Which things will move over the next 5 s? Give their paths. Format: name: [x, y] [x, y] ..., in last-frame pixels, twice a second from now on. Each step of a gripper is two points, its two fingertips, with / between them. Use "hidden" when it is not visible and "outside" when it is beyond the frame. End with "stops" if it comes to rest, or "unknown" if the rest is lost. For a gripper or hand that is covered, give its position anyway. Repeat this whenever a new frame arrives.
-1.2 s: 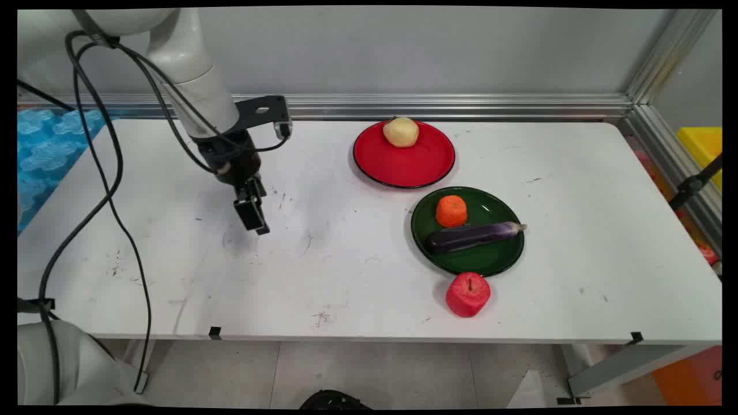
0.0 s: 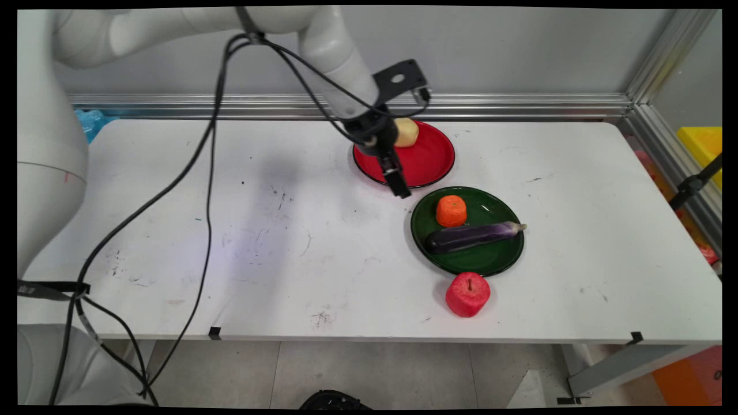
orange fruit: [451, 211] [451, 211] [451, 211] [451, 210] [451, 208] [452, 206] [440, 202] [409, 195] [377, 188] [350, 184] [345, 183]
robot gripper: [406, 196]/[394, 172] [424, 205]/[414, 180] [441, 213]/[434, 188] [453, 219]/[448, 194] [454, 219]/[449, 195] [455, 218]/[450, 196] [443, 215]/[438, 194] [411, 207]/[407, 187] [379, 199]/[375, 181] [351, 195]/[348, 177] [347, 193]/[344, 176]

